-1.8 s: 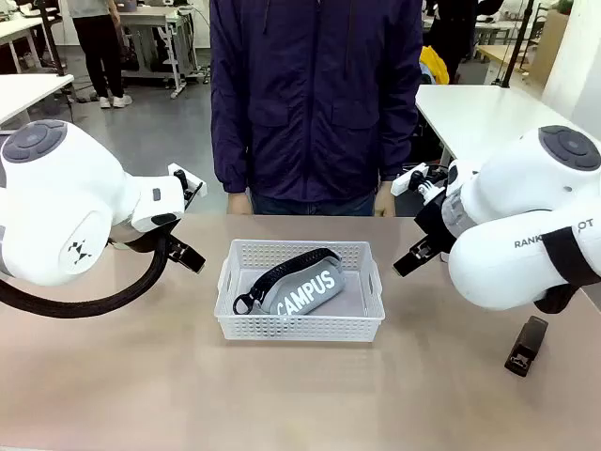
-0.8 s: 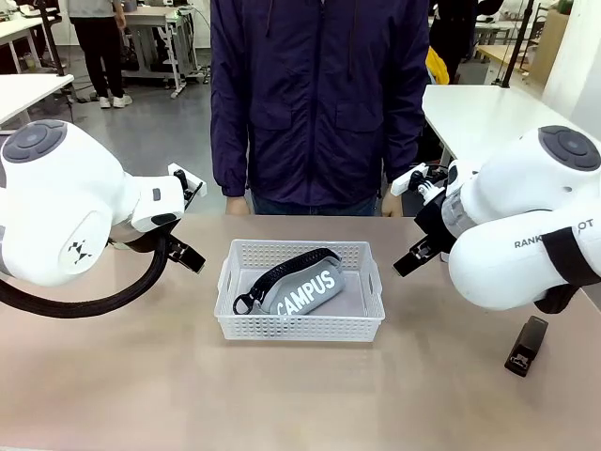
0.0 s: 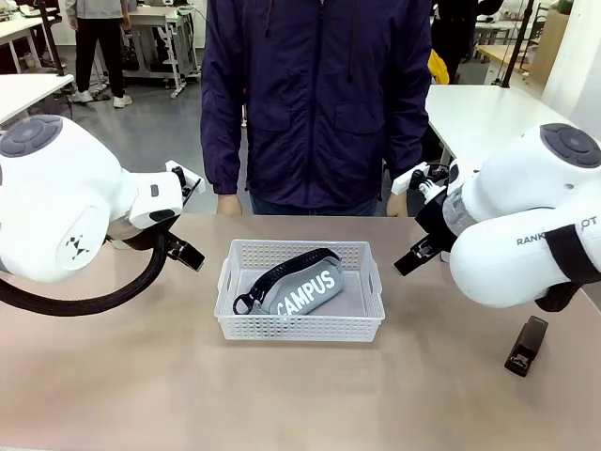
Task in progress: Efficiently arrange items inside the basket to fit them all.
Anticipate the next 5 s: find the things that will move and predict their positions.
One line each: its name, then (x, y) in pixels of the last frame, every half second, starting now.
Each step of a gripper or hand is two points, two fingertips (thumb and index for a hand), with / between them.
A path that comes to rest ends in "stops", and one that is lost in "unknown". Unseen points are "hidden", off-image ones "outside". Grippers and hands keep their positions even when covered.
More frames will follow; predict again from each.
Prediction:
grey CAMPUS pencil pouch: (297, 285) (297, 285) (297, 285) (297, 285) (312, 277) (335, 270) (347, 286) stops
hand on the left: (239, 218)/(231, 229) (240, 218)/(232, 229) (252, 190)/(247, 200) (280, 245)/(249, 271) (312, 255)/(284, 284) (343, 248)/(335, 273) (348, 270)/(347, 297) (296, 211)/(295, 225) (242, 217)/(234, 227) (212, 225)/(206, 234) outside
hand on the right: (388, 217)/(395, 228) (389, 217)/(396, 228) (360, 190)/(358, 198) (331, 229)/(328, 247) (323, 228)/(328, 251) (330, 213)/(346, 237) (343, 234)/(351, 252) (358, 196)/(353, 208) (373, 215)/(380, 223) (358, 217)/(365, 227) (365, 220)/(371, 230)
robot's left gripper: (199, 267)/(166, 247) (169, 242)/(131, 238) outside outside outside outside stops
robot's right gripper: (429, 248)/(397, 270) (459, 244)/(427, 252) outside outside outside outside outside outside outside/(596, 181) (539, 231)/(494, 219) (532, 232)/(488, 220)

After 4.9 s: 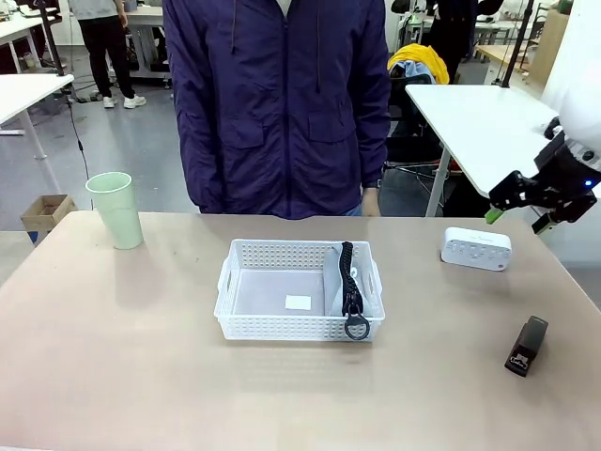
hand on the right: (363, 220)/(370, 230) (370, 220)/(377, 230) (377, 219)/(384, 230) (384, 219)/(391, 229) (381, 219)/(388, 229) (378, 219)/(385, 229) (375, 219)/(382, 229) (377, 219)/(384, 229) stops
robot's right gripper: (533, 232)/(489, 221) (524, 223)/(482, 211) (509, 214)/(467, 203) (514, 212)/(472, 207) (526, 217)/(507, 232) (508, 206)/(524, 229) (513, 206)/(527, 229) (499, 213)/(510, 235) (483, 224)/(486, 245) (472, 240)/(476, 261) (469, 243)/(473, 263)

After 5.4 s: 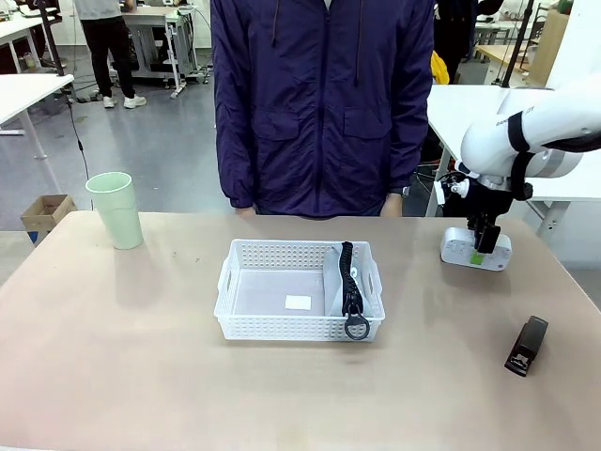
white rectangular speaker: (476, 249) (476, 248) (489, 244) (505, 238) (515, 253) (516, 269) (480, 271) (405, 262) (334, 249) (292, 251) (293, 272)
robot's right gripper: (469, 252)/(471, 262) (469, 255)/(469, 257) (468, 249)/(471, 260) (490, 236)/(494, 249) (511, 277)/(518, 295) (507, 270)/(514, 288) (475, 273)/(479, 291) (390, 258)/(381, 273) (310, 241)/(296, 256) (288, 253)/(274, 266) (295, 275)/(286, 287)

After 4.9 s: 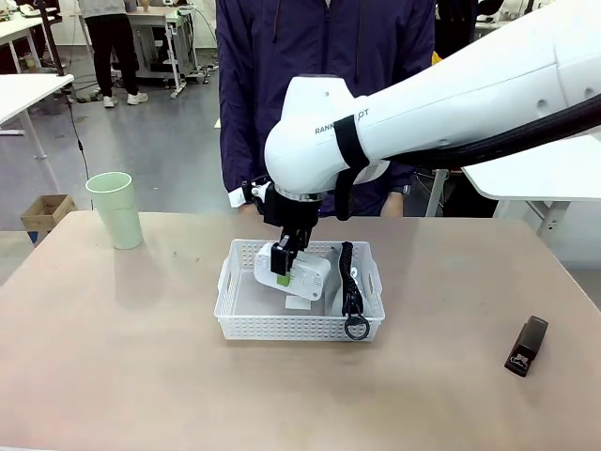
white rectangular speaker: (292, 272) (298, 275) (296, 278) (291, 282) (290, 283) (290, 283) (290, 283) (293, 284) (307, 287) (312, 287) (316, 287)
hand on the left: (259, 223)/(253, 233) (259, 223)/(253, 233) outside outside outside outside (290, 188)/(287, 206) (280, 239)/(273, 262) (292, 249)/(290, 270) (283, 216)/(282, 229) (268, 196)/(267, 204)
hand on the right: (381, 220)/(388, 230) (382, 220)/(389, 230) (383, 220)/(389, 230) (383, 220)/(390, 230) (376, 217)/(382, 226) (366, 213)/(373, 222) (352, 200)/(353, 215) (308, 214)/(312, 252) (285, 227)/(296, 266) (309, 199)/(311, 222) (332, 186)/(329, 196)
robot's right gripper: (293, 273)/(282, 284) (299, 276)/(291, 287) (295, 281)/(288, 293) (296, 279)/(287, 295) (299, 269)/(287, 291) (335, 234)/(319, 252) (476, 231)/(475, 222) (586, 249)/outside (587, 255)/outside stops

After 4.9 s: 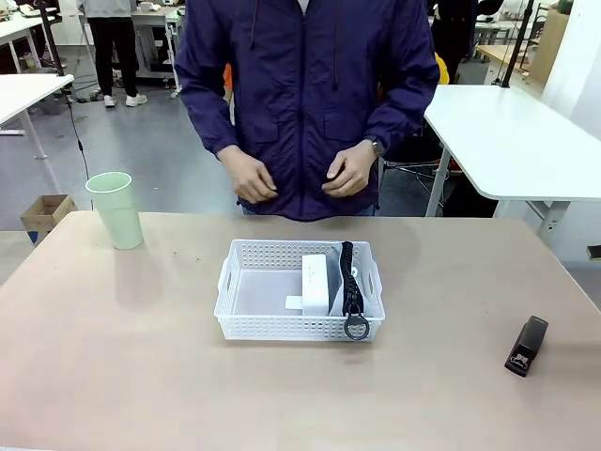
hand on the left: (275, 189)/(275, 196) (243, 219)/(238, 229) (228, 225)/(222, 235) (228, 225)/(222, 236) (229, 225)/(224, 236) (248, 224)/(242, 234) (271, 224)/(265, 234) (268, 224)/(262, 234) (265, 225)/(259, 235) stops
hand on the right: (329, 177)/(323, 187) (341, 216)/(347, 226) (337, 221)/(344, 231) (338, 222)/(344, 232) (342, 222)/(348, 232) (361, 223)/(367, 233) (384, 224)/(390, 234) (384, 225)/(389, 235) (383, 226)/(388, 236) (379, 225)/(385, 236) (377, 225)/(383, 235)
robot's right gripper: (589, 253)/outside (584, 254)/(596, 223) (578, 264)/(547, 247) (566, 301)/(516, 296) (583, 321)/(528, 313) (577, 324)/(523, 315) (573, 328)/(518, 314) (560, 341)/(505, 312) (557, 351)/(504, 320) (549, 362)/(497, 333) (529, 356)/(516, 349)

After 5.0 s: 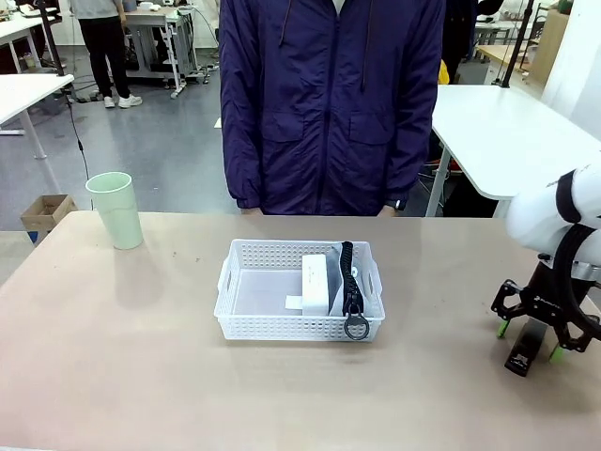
black stapler: (527, 346) (526, 345) (526, 345) (531, 335) (529, 307) (511, 272) (509, 279) (471, 272) (346, 258) (271, 243) (269, 253)
robot's right gripper: (529, 356)/(516, 349) (524, 351)/(522, 349) (535, 355)/(514, 344) (538, 342)/(516, 334) (528, 310)/(510, 312) (501, 275)/(490, 280) (500, 282)/(489, 285) (464, 274)/(452, 280) (343, 259)/(329, 269) (275, 243)/(263, 254) (272, 251)/(260, 261)

